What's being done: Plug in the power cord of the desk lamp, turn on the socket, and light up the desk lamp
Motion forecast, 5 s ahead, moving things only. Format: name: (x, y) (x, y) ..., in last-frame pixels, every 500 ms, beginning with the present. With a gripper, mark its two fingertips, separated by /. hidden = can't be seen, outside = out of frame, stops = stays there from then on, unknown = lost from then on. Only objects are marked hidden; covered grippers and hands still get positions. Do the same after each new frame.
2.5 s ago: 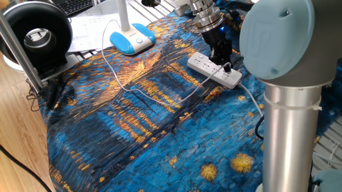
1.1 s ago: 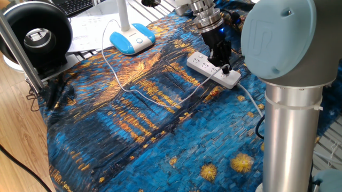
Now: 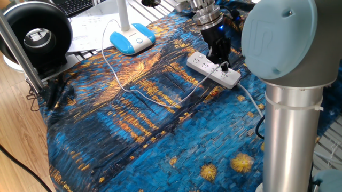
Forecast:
white lamp plug: (223, 66) (223, 68) (223, 70) (223, 71) (224, 71) (224, 71) (224, 72) (223, 73) (221, 74) stops
gripper: (226, 70)/(226, 69) (227, 72)/(227, 72) (226, 74)/(226, 73) (223, 75)/(224, 74) (222, 76)/(222, 75) (222, 76)/(222, 76) (221, 77)/(221, 77) (220, 77)/(221, 77) (214, 81)/(221, 75) (214, 78)/(220, 72) (214, 74)/(220, 68)

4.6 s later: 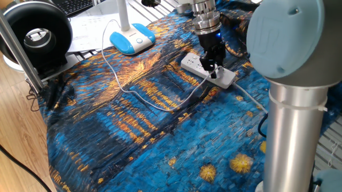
gripper: (214, 78)/(220, 72) (214, 73)/(220, 68) (212, 65)/(216, 60) (214, 56)/(214, 56) (215, 57)/(216, 57) (220, 62)/(220, 62) (219, 63)/(220, 62) (227, 67)/(228, 67) (226, 70)/(226, 70) (225, 73)/(225, 72) (224, 73)/(224, 73)

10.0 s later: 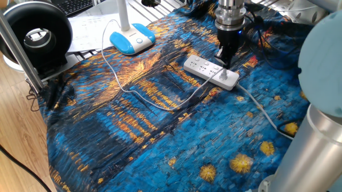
gripper: (226, 69)/(226, 68) (221, 64)/(221, 63) (208, 58)/(209, 58) (191, 58)/(192, 58) (185, 59)/(185, 59) (185, 62)/(186, 62) (174, 58)/(174, 58) (167, 57)/(167, 57) (161, 55)/(162, 55) (151, 47)/(152, 47) (144, 44)/(145, 44)

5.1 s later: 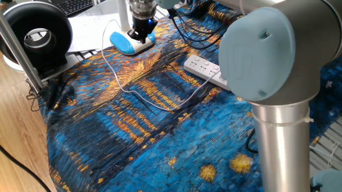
gripper: (142, 43)/(142, 43) (138, 40)/(138, 40) (138, 39)/(139, 39) (140, 40)/(140, 40) (140, 42)/(140, 42) (140, 42)/(140, 42) (140, 42)/(141, 42) (142, 43)/(142, 42) (143, 43)/(143, 43) (142, 40)/(143, 40) (139, 36)/(139, 36)

